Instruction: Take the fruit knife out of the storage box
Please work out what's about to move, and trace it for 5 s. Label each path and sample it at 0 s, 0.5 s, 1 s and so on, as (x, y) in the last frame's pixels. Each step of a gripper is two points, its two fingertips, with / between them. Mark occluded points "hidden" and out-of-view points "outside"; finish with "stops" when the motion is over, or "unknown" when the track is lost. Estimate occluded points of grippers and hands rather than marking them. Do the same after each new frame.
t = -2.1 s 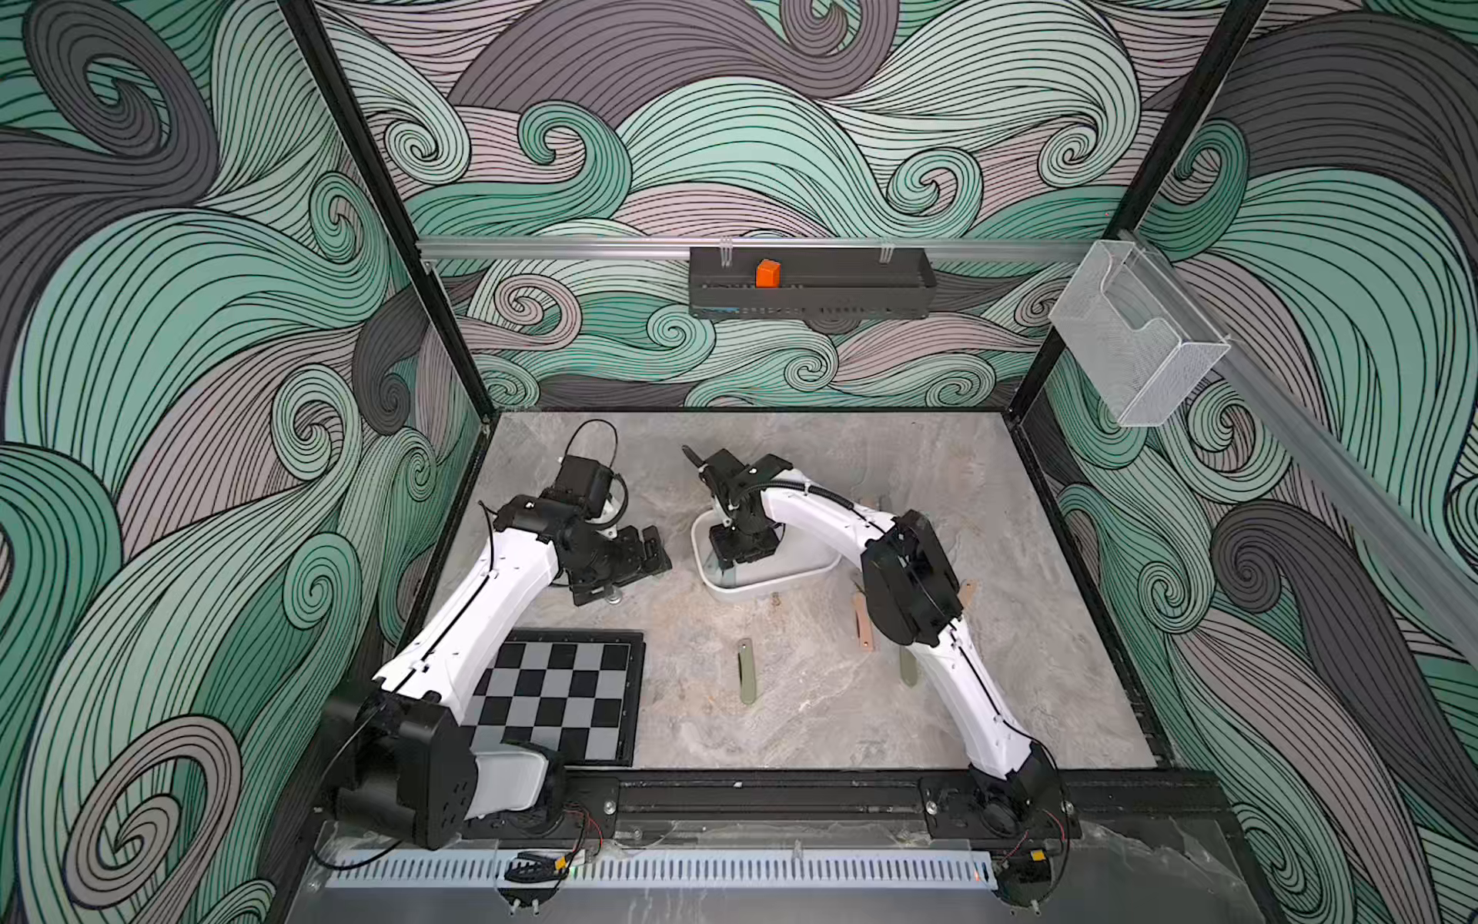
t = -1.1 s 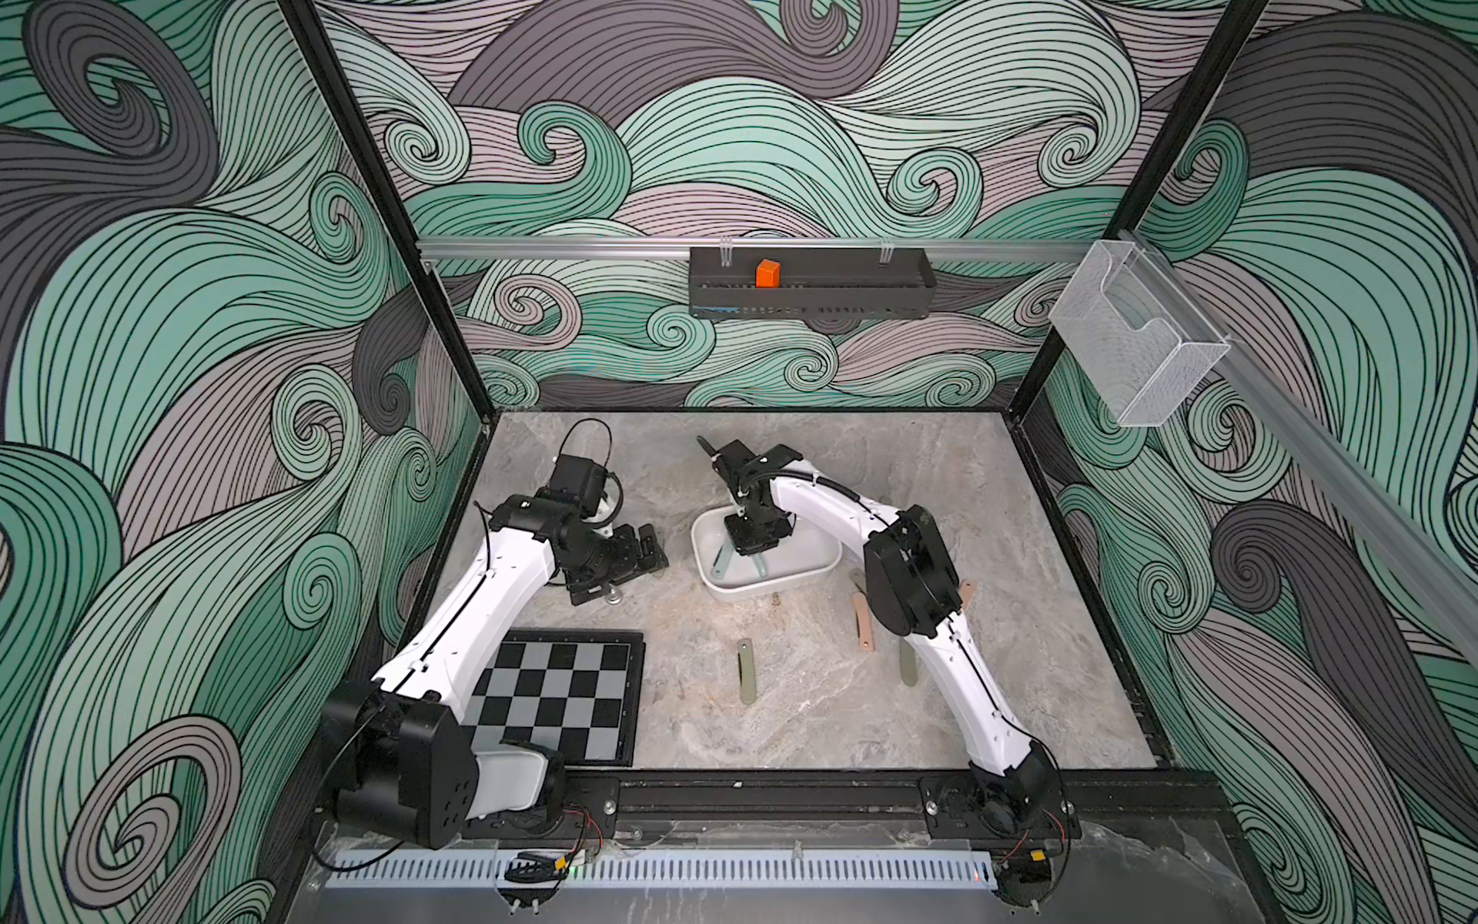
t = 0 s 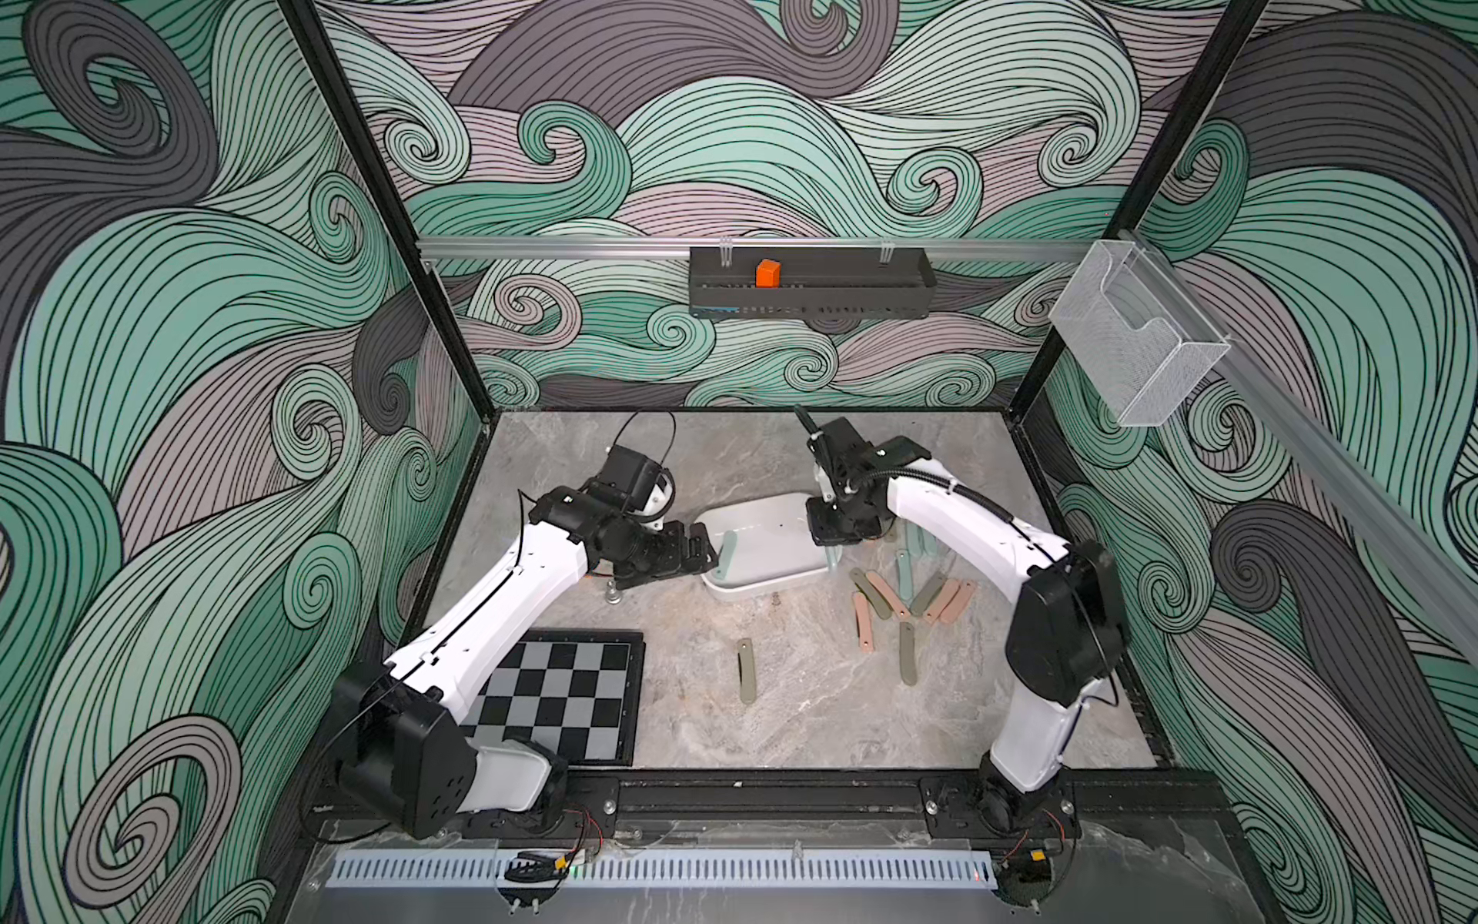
teal folding fruit knife: (831, 547) (852, 647) (844, 653) stops
teal folding fruit knife: (725, 552) (725, 552) (725, 552) hidden hidden (722, 557) (716, 557) (719, 554) (716, 544) (697, 555) (695, 583)
robot's left gripper: (660, 574)/(715, 562) (674, 615)/(731, 610) (673, 611)/(730, 606) (682, 579)/(740, 577) (705, 554)/(752, 566) (717, 547)/(752, 559) (716, 553)/(736, 558) (717, 554)/(729, 558) (721, 534)/(733, 537) (685, 552)/(702, 554) (664, 614)/(680, 612)
robot's right gripper: (820, 539)/(826, 539) (841, 638)/(847, 638) (839, 643)/(852, 644) (807, 568)/(845, 570) (813, 548)/(869, 557) (827, 547)/(882, 558) (838, 549)/(892, 562) (831, 545)/(884, 559) (815, 545)/(867, 559) (781, 567)/(834, 576) (779, 587)/(833, 594)

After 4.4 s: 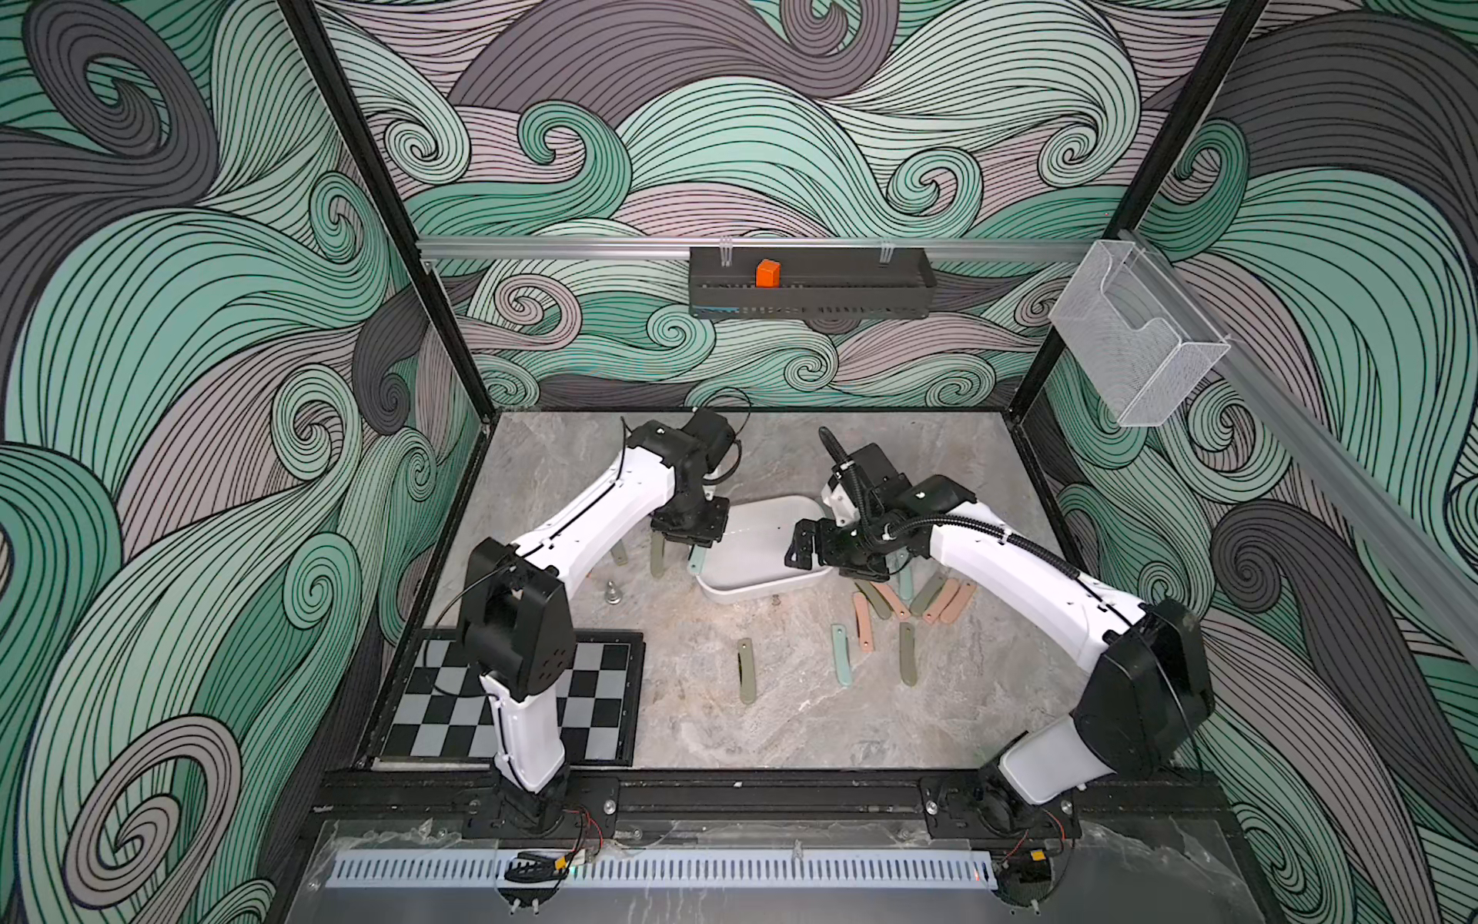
teal folding fruit knife: (697, 550) (696, 578) (694, 606) stops
robot's left gripper: (695, 542)/(711, 544) (663, 612)/(680, 611) (640, 563)/(691, 564) (531, 538)/(598, 541) (522, 541)/(582, 535) (528, 547)/(583, 537) (532, 544)/(586, 535) (538, 542)/(592, 535) stops
robot's right gripper: (787, 561)/(840, 571) (777, 586)/(831, 594) (790, 566)/(846, 564) (930, 535)/(996, 539) (916, 543)/(973, 545) (911, 530)/(966, 530) (909, 524)/(964, 524) (906, 525)/(959, 523) stops

